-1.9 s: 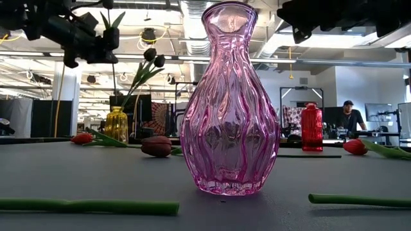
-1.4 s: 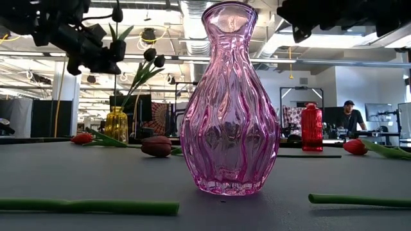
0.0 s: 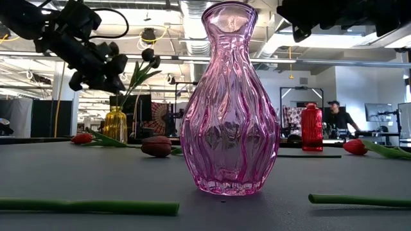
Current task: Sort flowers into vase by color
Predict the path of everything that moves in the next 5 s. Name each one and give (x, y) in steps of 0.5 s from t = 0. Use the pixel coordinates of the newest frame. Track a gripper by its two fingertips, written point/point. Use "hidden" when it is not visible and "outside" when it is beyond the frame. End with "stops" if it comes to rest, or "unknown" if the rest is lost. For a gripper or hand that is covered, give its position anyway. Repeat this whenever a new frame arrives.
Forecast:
red tulip: (225, 151) (225, 151) (225, 151) (225, 151) (225, 151) (225, 151) (225, 151) (223, 151) (232, 119) (253, 77) (274, 45)
robot's left gripper: (120, 91)/(125, 89) (113, 96)/(118, 95) (109, 88)/(113, 85) (112, 65)/(112, 58) (120, 66)/(117, 60) (153, 82)/(148, 81) (168, 75)/(165, 73) (175, 70)/(172, 67) (177, 65)/(175, 62) (177, 63)/(174, 60) (181, 55)/(178, 52)
robot's right gripper: (283, 5)/(278, 11) (283, 5)/(278, 11) (283, 5)/(278, 11) outside/(283, 1) (279, 11)/(272, 17) (257, 64)/(253, 69) (253, 130)/(247, 132) (254, 166)/(249, 163) (255, 142)/(255, 142) (265, 84)/(265, 84) (275, 35)/(276, 35)

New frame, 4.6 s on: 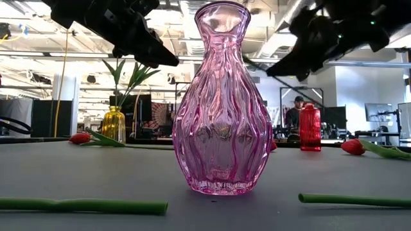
red tulip: (258, 68) (277, 39) (284, 42) (286, 51) (284, 59) (288, 63) (291, 68) (295, 71) (299, 69) (302, 67) (302, 64)
robot's left gripper: (177, 63)/(174, 59) (181, 55)/(178, 52) (182, 55)/(179, 51) (182, 55)/(179, 52) (182, 56)/(179, 52) (182, 56)/(179, 52) (180, 59)/(177, 56) (180, 59)/(177, 56) (179, 57)/(176, 54) (165, 77)/(162, 73) (163, 79)/(160, 74)
robot's right gripper: (267, 72)/(267, 73) (278, 31)/(278, 31) (284, 44)/(284, 44) (288, 53)/(288, 53) (284, 63)/(284, 63) (284, 66)/(284, 66) (288, 67)/(289, 67) (292, 75)/(297, 75) (302, 75)/(305, 77) (310, 55)/(309, 61) (316, 58)/(315, 64)

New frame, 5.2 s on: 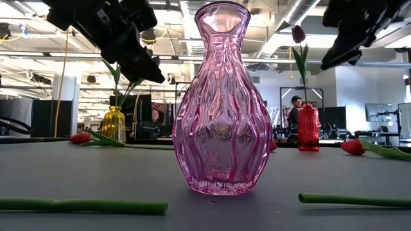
red tulip: (83, 206) (83, 206) (83, 206) (83, 206) (83, 206) (79, 202) (62, 160) (77, 52) (156, 34) (163, 53) (158, 65)
robot's left gripper: (163, 79)/(160, 74) (122, 70)/(114, 58) outside outside outside outside outside (112, 57)/(112, 57) (182, 16)/(182, 16) (185, 34)/(185, 34) (194, 48)/(194, 48)
robot's right gripper: (323, 62)/(322, 68) (316, 43)/(313, 52) (294, 45)/(287, 54) (292, 48)/(285, 56) (296, 48)/(288, 56) (297, 48)/(288, 56) (297, 49)/(288, 56) (297, 52)/(289, 59) (300, 62)/(293, 68) (286, 48)/(280, 49) (241, 26)/(238, 17)

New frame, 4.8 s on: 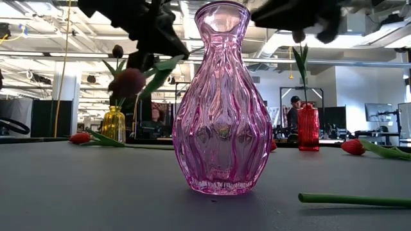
red tulip: (154, 72) (164, 54) (164, 54) (164, 55) (164, 55) (168, 46) (175, 23) (236, 27) (298, 33) (306, 10) (315, 15)
robot's left gripper: (188, 55)/(188, 55) (195, 47)/(195, 47) (196, 47)/(196, 47) (196, 47)/(196, 47) (195, 47)/(195, 47) (195, 47)/(195, 47) (193, 50)/(197, 37) (183, 26)/(186, 14) (183, 15)/(185, 4) (184, 14)/(186, 3) (185, 9)/outside
robot's right gripper: (257, 24)/(252, 19) (223, 35)/(221, 16) (202, 48)/(201, 30) (201, 52)/(200, 38) (201, 51)/(200, 41) (200, 49)/(198, 40) (199, 46)/(199, 45) (234, 40)/(234, 40) outside outside (311, 9)/(312, 9)

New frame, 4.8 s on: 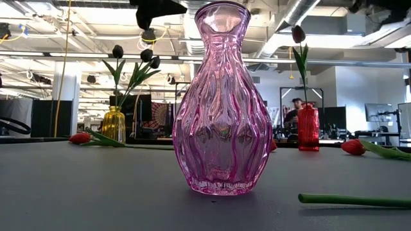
red tulip: (318, 8) (311, 26) (307, 42) (311, 46) (312, 50) (313, 55) (315, 62) (316, 64) stops
robot's right gripper: outside (306, 40)/(306, 40) (306, 52)/(306, 52) (309, 55)/(309, 55) (310, 60)/(311, 60) (310, 64)/(311, 64) (309, 70)/(311, 72) (307, 75)/(311, 79) (311, 80)/(315, 85) (312, 78)/(314, 83) (312, 76)/(309, 83)

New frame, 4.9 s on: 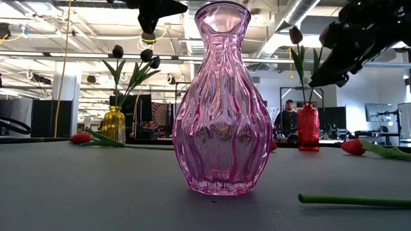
red tulip: (355, 201) (355, 201) (355, 201) (355, 201) (355, 201) (358, 202) (359, 202) (360, 205) (349, 145) (366, 71) (304, 51)
robot's left gripper: (186, 8)/outside (186, 8)/outside (185, 5)/outside (195, 12)/outside (195, 11)/outside (194, 7)/outside (192, 12)/outside (191, 15)/(184, 2) (191, 16)/(183, 3) (191, 18)/(185, 2) (206, 37)/(206, 17)
robot's right gripper: (311, 78)/(309, 85) (327, 62)/(317, 72) (384, 59)/(359, 73) outside outside outside outside outside outside outside (294, 46)/(294, 46)

